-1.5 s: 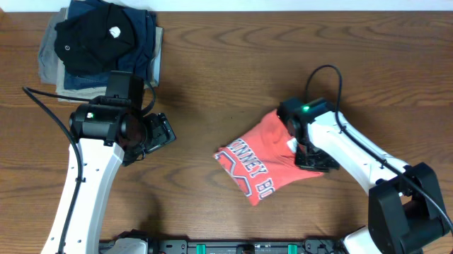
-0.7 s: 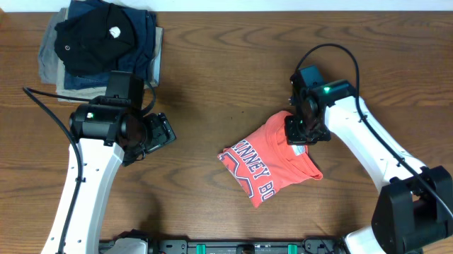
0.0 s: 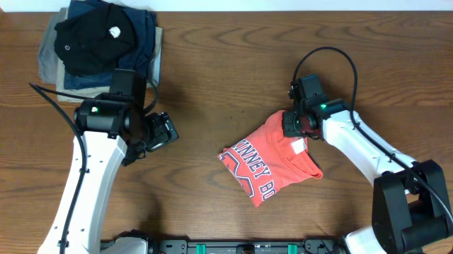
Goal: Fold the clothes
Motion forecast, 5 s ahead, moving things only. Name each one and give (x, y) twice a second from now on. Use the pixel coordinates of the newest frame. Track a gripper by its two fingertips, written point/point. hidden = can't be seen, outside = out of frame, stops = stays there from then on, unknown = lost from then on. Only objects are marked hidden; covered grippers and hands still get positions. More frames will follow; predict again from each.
red printed T-shirt: (271, 158) (271, 158) (271, 158) (272, 158) (275, 157) (248, 134) (194, 81) (147, 49) (131, 41) (147, 32) (148, 27)
robot's left gripper: (140, 152)/(171, 136) (182, 171)/(211, 161) (222, 176)/(248, 167) (230, 180)/(254, 166) (246, 173)/(257, 166) (218, 147)/(220, 146) (173, 77)/(176, 76) (121, 44)/(124, 43) (98, 49)/(101, 48) (140, 35)/(143, 36) (132, 8)/(135, 8)
robot's right gripper: (287, 126)/(296, 126) (324, 78)/(360, 87) (357, 76)/(392, 92) stops

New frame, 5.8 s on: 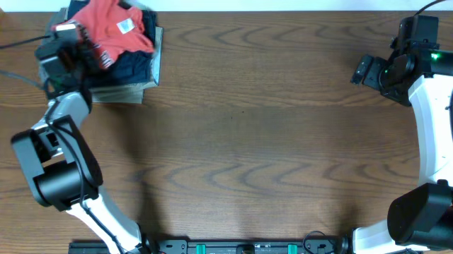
red printed T-shirt: (109, 30) (105, 35) (102, 37) stops
robot's left gripper: (71, 46)/(79, 45) (50, 55)/(81, 43) (40, 6)/outside (85, 29)/(116, 24) outside (75, 29)/(108, 23) (69, 25)/(103, 19) (52, 73)/(91, 53) (91, 147)/(126, 129) (115, 173)/(148, 157) (126, 175)/(159, 163)

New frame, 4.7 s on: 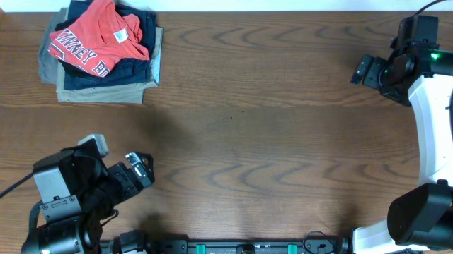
robot's left gripper: (117, 176)/(149, 160) (133, 161)/(166, 156) (138, 147)/(172, 153) (128, 147)/(162, 146) (120, 148)/(154, 143) stops
robot's right gripper: (356, 76)/(392, 92) (356, 76)/(392, 92) (356, 76)/(392, 92) (356, 76)/(392, 92) (356, 76)/(392, 92) (356, 76)/(392, 92) (356, 76)/(392, 92) (356, 76)/(392, 92) (356, 75)/(392, 91) (347, 68)/(389, 80) (337, 107)/(375, 113)

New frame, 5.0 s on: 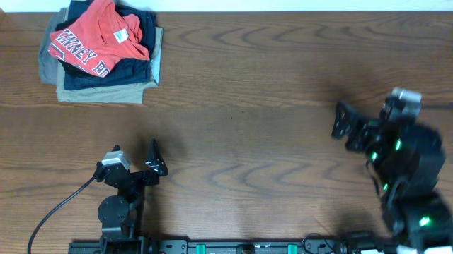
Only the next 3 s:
robot's right gripper: (337, 107)/(375, 113) (326, 142)/(361, 143) (320, 143)/(353, 141) (317, 142)/(355, 135) (314, 146)/(351, 139) stops

